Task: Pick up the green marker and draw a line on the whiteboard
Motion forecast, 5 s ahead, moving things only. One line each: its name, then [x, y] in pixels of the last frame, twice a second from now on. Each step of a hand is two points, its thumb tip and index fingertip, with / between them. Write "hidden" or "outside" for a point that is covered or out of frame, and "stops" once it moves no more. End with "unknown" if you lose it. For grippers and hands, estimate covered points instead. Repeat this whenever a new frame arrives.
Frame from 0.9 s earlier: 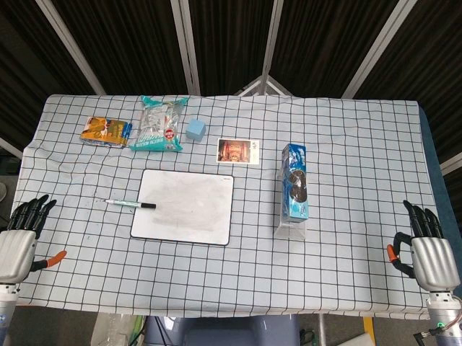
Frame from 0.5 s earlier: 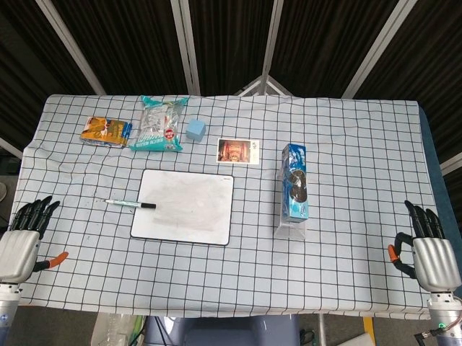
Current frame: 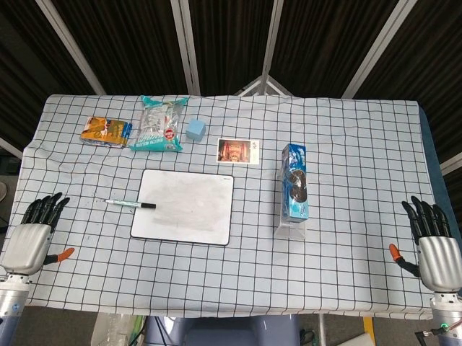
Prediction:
green marker with black cap: [131, 203] [131, 203] [131, 203] [131, 203] [131, 204] [140, 199] [171, 186] [191, 185] [196, 187] [199, 191] [201, 198]
left robot hand: [74, 249]/[69, 198] [95, 225]/[96, 180] [121, 216]/[123, 193] [136, 210]/[138, 200] [135, 209]/[136, 200] [146, 203]/[147, 196] [174, 190]/[174, 184] [194, 187]/[193, 182] [199, 189]/[198, 184] [202, 194]/[201, 189] [204, 201]/[204, 196]

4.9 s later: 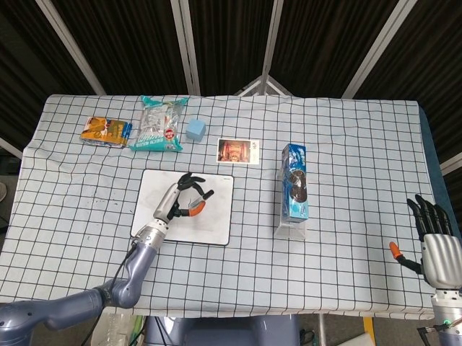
green marker with black cap: [201, 198] [200, 197] [202, 192] [201, 193] [204, 192] [204, 193] [195, 190] [181, 174] [158, 170] [128, 192] [114, 212]
left robot hand: [204, 202]/[204, 197] [203, 200]/[203, 195] [205, 195]/[205, 189] [204, 196]/[204, 190] [206, 196]/[206, 190] [206, 196]/[206, 190] [197, 193]/[197, 187] [183, 178]/[182, 172] [160, 174]/[160, 167] [130, 196]/[130, 188] [119, 217]/[119, 207]

